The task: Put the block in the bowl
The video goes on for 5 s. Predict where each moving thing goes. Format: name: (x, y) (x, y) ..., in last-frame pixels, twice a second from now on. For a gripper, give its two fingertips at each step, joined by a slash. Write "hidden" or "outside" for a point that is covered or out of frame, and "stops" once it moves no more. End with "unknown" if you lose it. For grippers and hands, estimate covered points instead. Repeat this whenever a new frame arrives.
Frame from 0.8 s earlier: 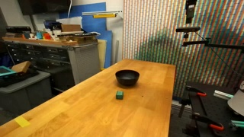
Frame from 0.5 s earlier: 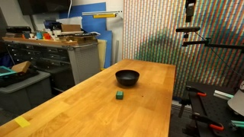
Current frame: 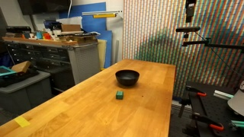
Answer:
gripper: (188, 22)/(189, 18) (187, 25)/(190, 22) (174, 35)/(177, 35) (153, 48)/(153, 50) (136, 59)/(132, 63) (129, 70)/(126, 76) (127, 78)/(126, 86) (124, 82)/(123, 90) (123, 85)/(122, 93) (124, 90)/(123, 98) (122, 93)/(121, 101)

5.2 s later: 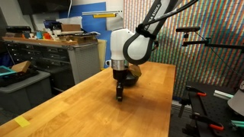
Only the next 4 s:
green block: (120, 96) (117, 95) (115, 85) (117, 72) (122, 70) (125, 73) hidden hidden hidden
gripper: (121, 94)/(120, 101) (118, 94)/(118, 99) (115, 84)/(114, 88) (119, 70)/(117, 73) (125, 68)/(123, 71) (129, 74)/(127, 77) (131, 77)/(128, 81) (130, 73)/(124, 77) (130, 69)/(124, 73)

